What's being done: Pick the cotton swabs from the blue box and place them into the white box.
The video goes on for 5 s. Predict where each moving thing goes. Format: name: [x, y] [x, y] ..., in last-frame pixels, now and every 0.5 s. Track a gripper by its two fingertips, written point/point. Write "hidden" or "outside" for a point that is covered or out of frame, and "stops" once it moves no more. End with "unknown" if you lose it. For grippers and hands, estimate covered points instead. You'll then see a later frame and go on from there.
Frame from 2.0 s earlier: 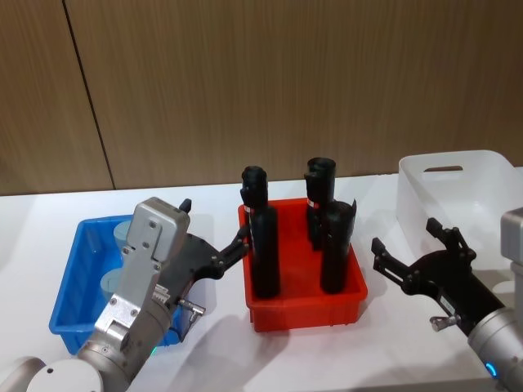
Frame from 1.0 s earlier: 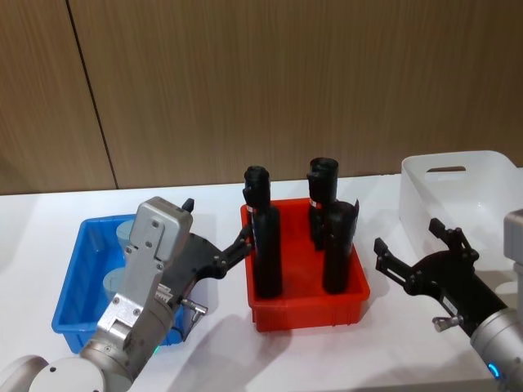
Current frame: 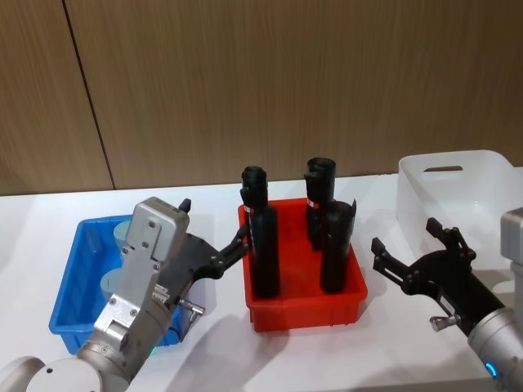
cotton swab jar with blue lid: [122, 295] hidden hidden hidden hidden [122, 295] [123, 295] [126, 294] [130, 285] [134, 269] [139, 254]
robot's left gripper: [189, 207]/[242, 231] [172, 212]/[225, 232] [151, 222]/[203, 238] [128, 240]/[179, 251] [99, 260]/[150, 265] [85, 270]/[134, 272] [99, 268]/[145, 272] [114, 276]/[158, 282] [115, 281]/[154, 287] [109, 273]/[140, 280] [114, 246]/[146, 254]

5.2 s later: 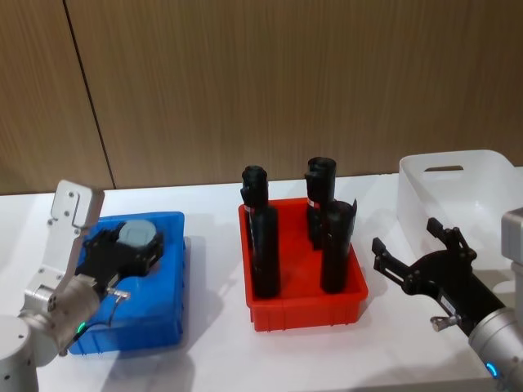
cotton swab jar with blue lid: [141, 247] [185, 221] [234, 204] [283, 197] [330, 192] [342, 190] [346, 190] stops
robot's left gripper: [124, 233]/[156, 242] [170, 199]/[201, 211] [217, 181]/[246, 196] [275, 169]/[301, 186] [322, 162]/[345, 181] [335, 160]/[358, 179] [340, 160]/[362, 178] stops
robot's right gripper: [375, 247]/[428, 228] [375, 247]/[428, 228] [375, 247]/[428, 228] [375, 247]/[428, 228] [375, 247]/[428, 227] [375, 247]/[428, 228] [375, 247]/[428, 227] [383, 250]/[435, 230] [385, 247]/[435, 228] [367, 227]/[414, 206] [343, 242]/[388, 216]

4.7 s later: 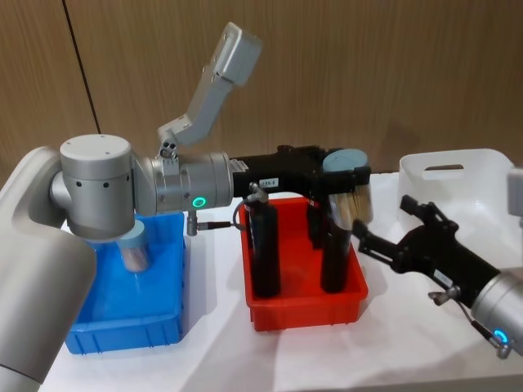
cotton swab jar with blue lid: [348, 189] [348, 189] [348, 189] [348, 189] [348, 189] [351, 189] [353, 191] [356, 193] [392, 191] [434, 187] [474, 188]
robot's right gripper: [356, 229]/[403, 206] [337, 246]/[381, 218] [326, 236]/[370, 207] [320, 227]/[363, 198] [325, 216]/[355, 196] [330, 216]/[358, 197] [331, 217]/[360, 199] [335, 218]/[363, 201] [364, 217]/[393, 204] [412, 206]/[442, 197] [459, 205]/[490, 199]

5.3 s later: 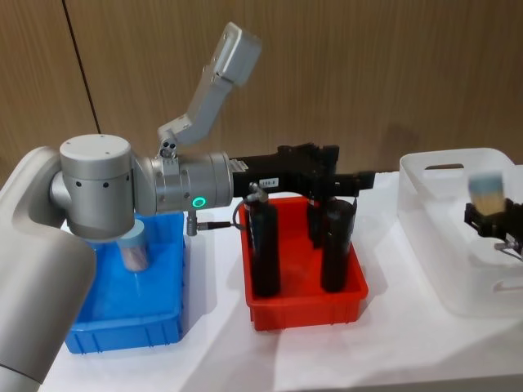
cotton swab jar with blue lid: [487, 197] [494, 234] [495, 235] [493, 235] [496, 234] [494, 234] [493, 235] hidden hidden [495, 236] [494, 236]
robot's left gripper: [335, 155]/[369, 182] [335, 155]/[369, 182] [335, 155]/[369, 182] [335, 155]/[369, 182] [335, 155]/[369, 182] [335, 155]/[369, 182] [332, 157]/[366, 184] [302, 171]/[340, 200] [270, 182]/[311, 211] [240, 191]/[286, 219] [210, 200]/[259, 227]
robot's right gripper: [470, 211]/[503, 206] [471, 215]/[517, 210] [474, 207]/[521, 201] [475, 204]/[521, 198] [474, 197]/[521, 191] [473, 183]/[521, 175] [468, 182]/[519, 174] [440, 200]/[490, 189] [406, 223]/[457, 208] [377, 245]/[430, 226] [375, 247]/[428, 227]

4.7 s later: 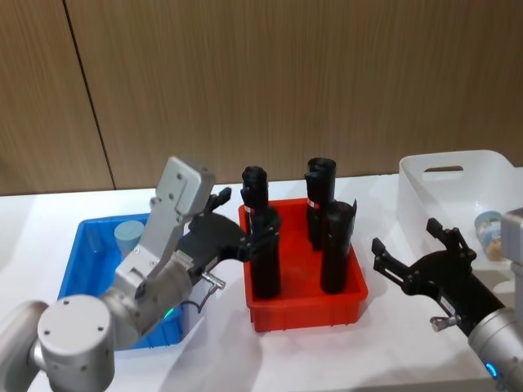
robot's left gripper: [227, 195]/[274, 223] [198, 204]/[249, 230] [189, 207]/[242, 231] stops
robot's right gripper: [375, 247]/[427, 228] [375, 247]/[428, 227] [375, 247]/[428, 228] [376, 247]/[428, 228] [366, 255]/[413, 234] [347, 258]/[388, 236] [335, 249]/[373, 230] [327, 242]/[364, 224] [322, 237]/[358, 219] [323, 230]/[349, 217] [323, 224]/[341, 215]

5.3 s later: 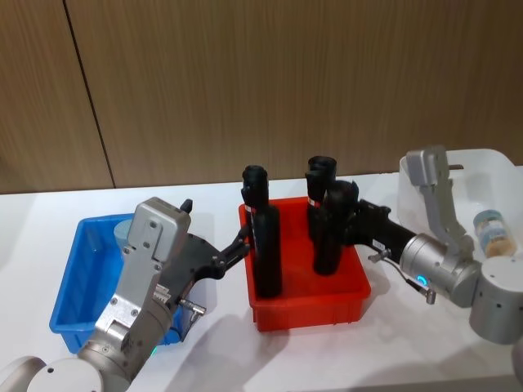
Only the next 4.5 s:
black roll of garbage bags: [334, 227] [343, 187] [387, 160] [438, 143] [475, 158] [484, 186] [480, 225] stops
robot's right gripper: [323, 212]/[340, 203] [329, 171]/[349, 162] [368, 133]/[390, 124] [428, 126]/[452, 118] [463, 141]/[488, 135] [473, 166]/[496, 161] [469, 186]/[498, 179] [463, 191]/[509, 180] [463, 182]/[510, 169] [463, 178]/[511, 165]

